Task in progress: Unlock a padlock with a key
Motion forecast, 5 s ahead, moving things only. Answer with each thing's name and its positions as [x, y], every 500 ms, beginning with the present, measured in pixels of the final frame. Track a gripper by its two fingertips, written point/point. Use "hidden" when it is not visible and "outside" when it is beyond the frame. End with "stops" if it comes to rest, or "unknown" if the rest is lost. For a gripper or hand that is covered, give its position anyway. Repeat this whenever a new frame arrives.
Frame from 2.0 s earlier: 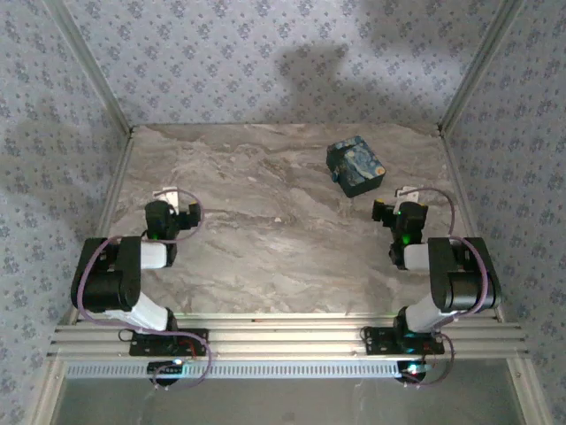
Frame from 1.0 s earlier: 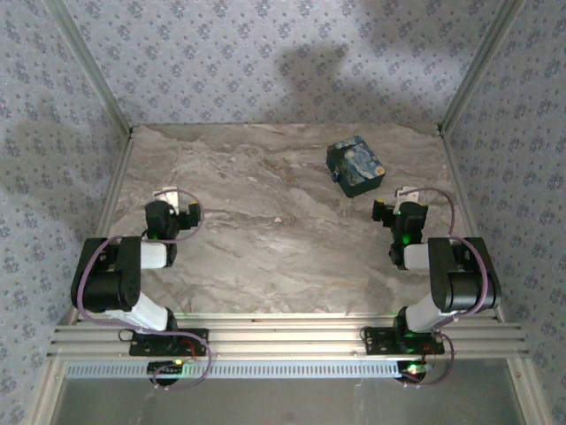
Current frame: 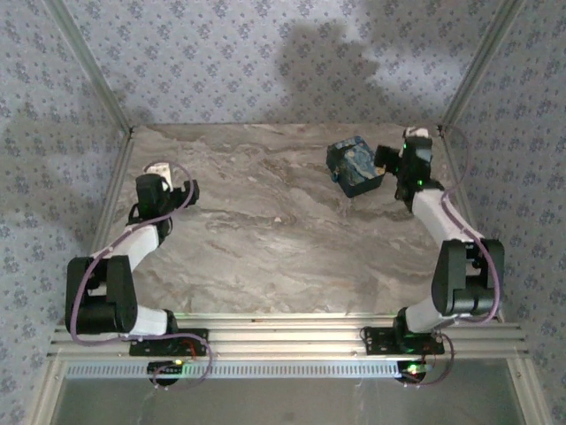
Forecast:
blue Starry Night box: [356, 166] [347, 168] [332, 174] [294, 197] [294, 197] [294, 197] [297, 189] [296, 188] [295, 183] [293, 178] [291, 173]
robot's left gripper: [163, 186]/[191, 182] [210, 197]/[234, 195] [227, 208]/[250, 207] [227, 209]/[249, 208] [246, 186]/[264, 184] [267, 184]/[278, 181] [270, 193]/[280, 190] [265, 191]/[278, 187] [268, 186]/[277, 183] [261, 169]/[273, 164] [204, 158]/[215, 152]
robot's right gripper: [385, 150]/[415, 156] [352, 140]/[378, 145] [320, 159]/[341, 155] [282, 191]/[300, 179] [307, 186]/[332, 188] [301, 206]/[322, 214] [307, 181]/[325, 190] [305, 171]/[325, 180] [304, 186]/[322, 193] [298, 174]/[318, 183] [309, 177]/[331, 186]

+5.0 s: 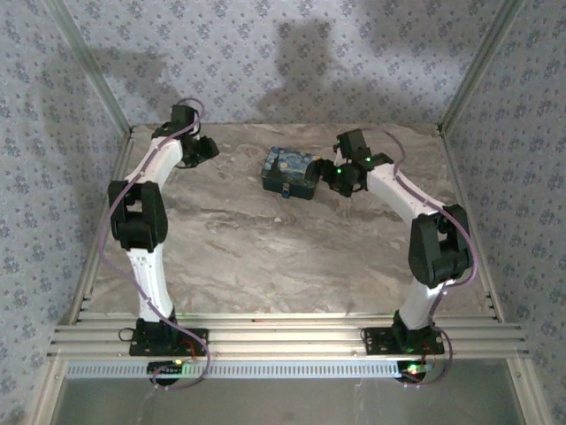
small silver key: [225, 198] [225, 198] [225, 198] [225, 198] [225, 198] [225, 198] [225, 198] [227, 200] [230, 203] [236, 204] [253, 199]
robot's left gripper: [204, 158]/[215, 152] [211, 172]/[221, 168] [221, 171]/[231, 167] [220, 174]/[226, 172] [224, 183]/[224, 183] [218, 186]/[227, 184] [223, 195]/[232, 191] [225, 193]/[233, 190] [228, 189]/[229, 189] [230, 195]/[231, 195] [259, 186]/[259, 186]
robot's right gripper: [309, 178]/[331, 187] [307, 197]/[329, 204] [308, 199]/[330, 206] [309, 199]/[332, 206] [309, 203]/[332, 210] [304, 209]/[328, 215] [303, 210]/[326, 217] [302, 211]/[326, 217] [298, 206]/[321, 213] [306, 199]/[327, 208] [306, 185]/[323, 193]

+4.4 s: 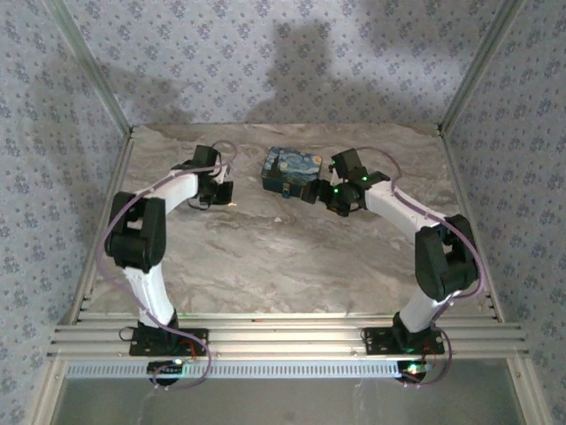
small silver key: [233, 205] [249, 200] [266, 196] [275, 197] [276, 201] [276, 199] [286, 197] [310, 200] [314, 199] stops
robot's left gripper: [229, 198]/[229, 198] [250, 184]/[251, 184] [272, 195]/[272, 195] [272, 197]/[273, 197] [272, 199]/[272, 199] [272, 199]/[272, 199] [256, 186]/[265, 195] [257, 191]/[270, 205] [292, 189]/[303, 204] [304, 179]/[315, 194] [309, 186]/[319, 201]
robot's right gripper: [305, 199]/[327, 207] [308, 187]/[327, 196] [298, 186]/[309, 191] [277, 187]/[287, 188] [275, 191]/[281, 193] [275, 191]/[275, 191] [298, 191]/[298, 191] [322, 183]/[322, 183] [319, 183]/[319, 183] [316, 186]/[316, 186] [320, 192]/[320, 192]

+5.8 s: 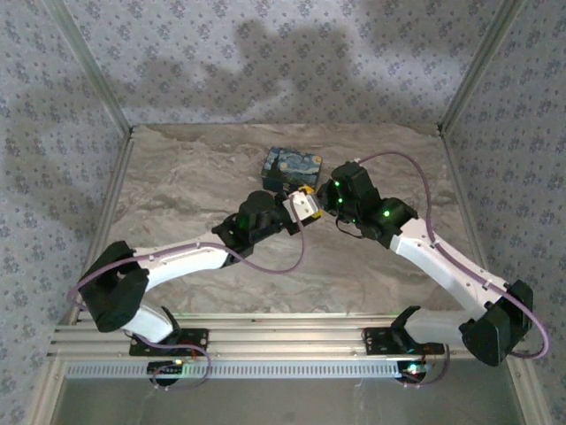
small silver key: [317, 202] [318, 202] [318, 202] [318, 203] [317, 204] [317, 204] hidden [255, 181] [267, 184] [274, 187] [279, 189]
robot's left gripper: [313, 191]/[321, 205] [315, 189]/[323, 203] [315, 191]/[323, 205] [311, 198]/[319, 211] [312, 199]/[317, 208] [314, 203]/[314, 204] [286, 188]/[286, 189] [252, 177]/[252, 177] [266, 181]/[266, 181] [274, 185]/[274, 185] [277, 186]/[277, 186]
robot's right gripper: [320, 193]/[320, 193] [323, 194]/[323, 194] [323, 196]/[323, 196] [319, 201]/[319, 201] [318, 202]/[318, 202] [317, 199]/[318, 200] [319, 182]/[332, 194] [306, 175]/[318, 178] [288, 173]/[295, 173] [274, 182]/[281, 181] [276, 180]/[276, 180]

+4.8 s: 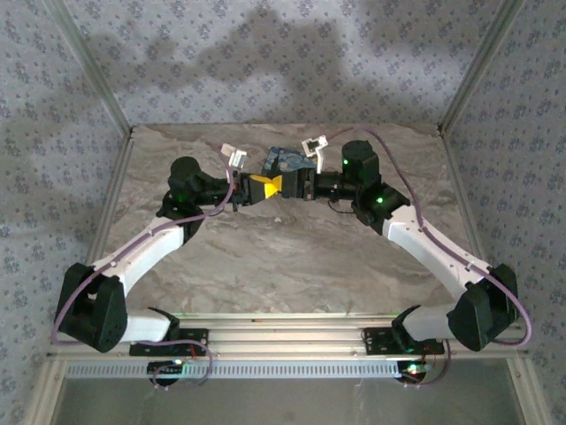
small silver key: [279, 189] [279, 189] [272, 197] [265, 204] [262, 205] [264, 202] stops
robot's left gripper: [277, 186]/[277, 186] [277, 187]/[277, 188] [275, 192]/[277, 198] [249, 197]/[261, 205] [249, 203]/[257, 207] [254, 199]/[257, 202] [257, 196]/[258, 198] [261, 197]/[262, 199] stops
robot's right gripper: [274, 181]/[277, 180] [277, 182]/[277, 182] [280, 181]/[280, 181] [275, 184]/[275, 184] [264, 192]/[264, 192] [267, 185]/[267, 185] [267, 187]/[267, 187] [266, 187]/[266, 187] stops

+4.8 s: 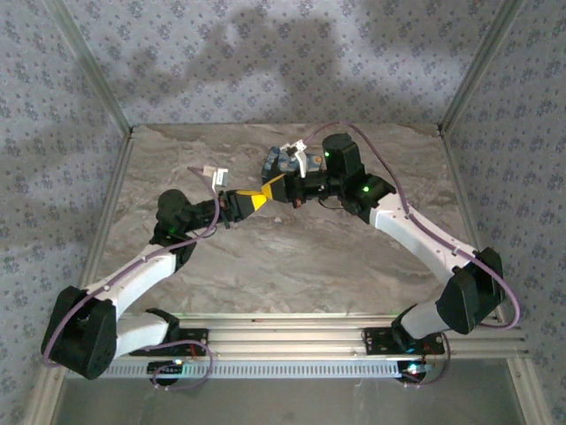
small silver key: [264, 198] [264, 198] [263, 199] [262, 200] [261, 197] [258, 193] [258, 193] [257, 193] [255, 190] [258, 202] [262, 218]
robot's left gripper: [264, 196]/[264, 196] [263, 199]/[263, 199] [262, 203]/[262, 203] [256, 197]/[256, 197] [255, 193]/[255, 193] [253, 187]/[253, 188] [253, 188]/[253, 188] [253, 188]/[253, 188] [254, 194]/[254, 194] [239, 200]/[247, 209] [246, 208]/[251, 219]
robot's right gripper: [263, 190]/[263, 190] [262, 190]/[263, 189] [263, 186]/[267, 184] [265, 198]/[268, 198] [263, 191]/[266, 191] [260, 193]/[263, 193] [259, 195]/[261, 195] [259, 196]/[259, 196] [260, 201]/[260, 201] [267, 199]/[267, 199] [273, 223]/[273, 223]

